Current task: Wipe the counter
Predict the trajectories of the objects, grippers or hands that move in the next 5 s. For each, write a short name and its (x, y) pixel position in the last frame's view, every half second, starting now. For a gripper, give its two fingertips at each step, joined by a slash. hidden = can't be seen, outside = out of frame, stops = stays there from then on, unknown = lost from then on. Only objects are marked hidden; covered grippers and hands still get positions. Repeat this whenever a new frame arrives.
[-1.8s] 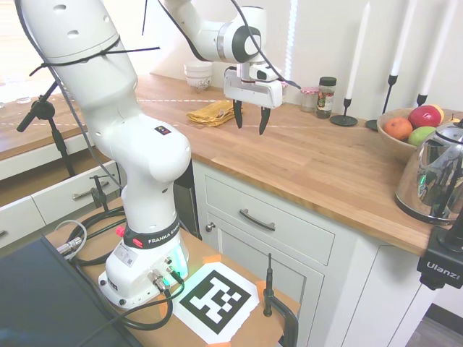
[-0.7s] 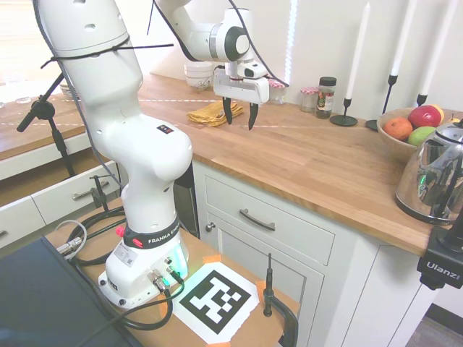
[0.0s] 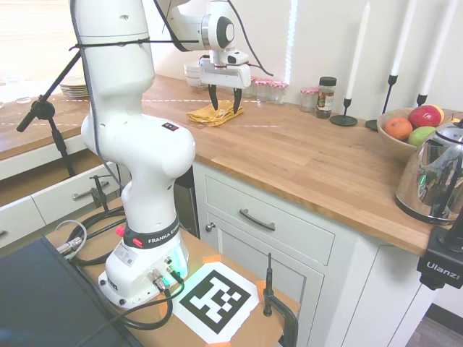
yellow cloth: (215, 114) (215, 114) (215, 114) (215, 114) (215, 114) (215, 114) (215, 114) (216, 114) (217, 114) (218, 114) (236, 118)
robot gripper: (216, 110)/(235, 114) (212, 110)/(231, 113) (208, 108)/(226, 111) (208, 107)/(225, 109) (208, 110)/(225, 111) (208, 111)/(224, 113) (209, 111)/(223, 112) (211, 111)/(220, 112) (213, 111)/(218, 112) (214, 111)/(218, 111) (232, 115)/(235, 115)

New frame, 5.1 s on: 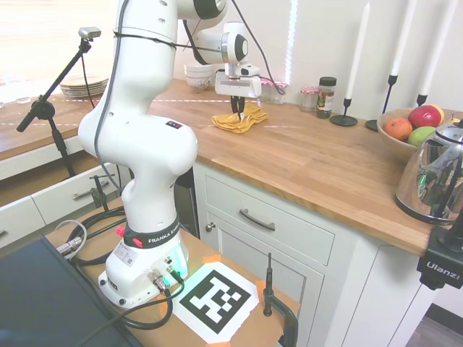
yellow cloth: (240, 119) (265, 126) (284, 131) (309, 140) (331, 149) (339, 153) (327, 148) (295, 138) (265, 130) (242, 123) (227, 118)
robot gripper: (236, 116)/(239, 116) (260, 121)/(265, 122) (280, 124)/(284, 126) (305, 131)/(310, 133) (328, 141)/(333, 143) (336, 145)/(341, 147) (323, 141)/(328, 143) (290, 132)/(295, 134) (260, 125)/(264, 126) (237, 119)/(241, 120) (223, 114)/(226, 115)

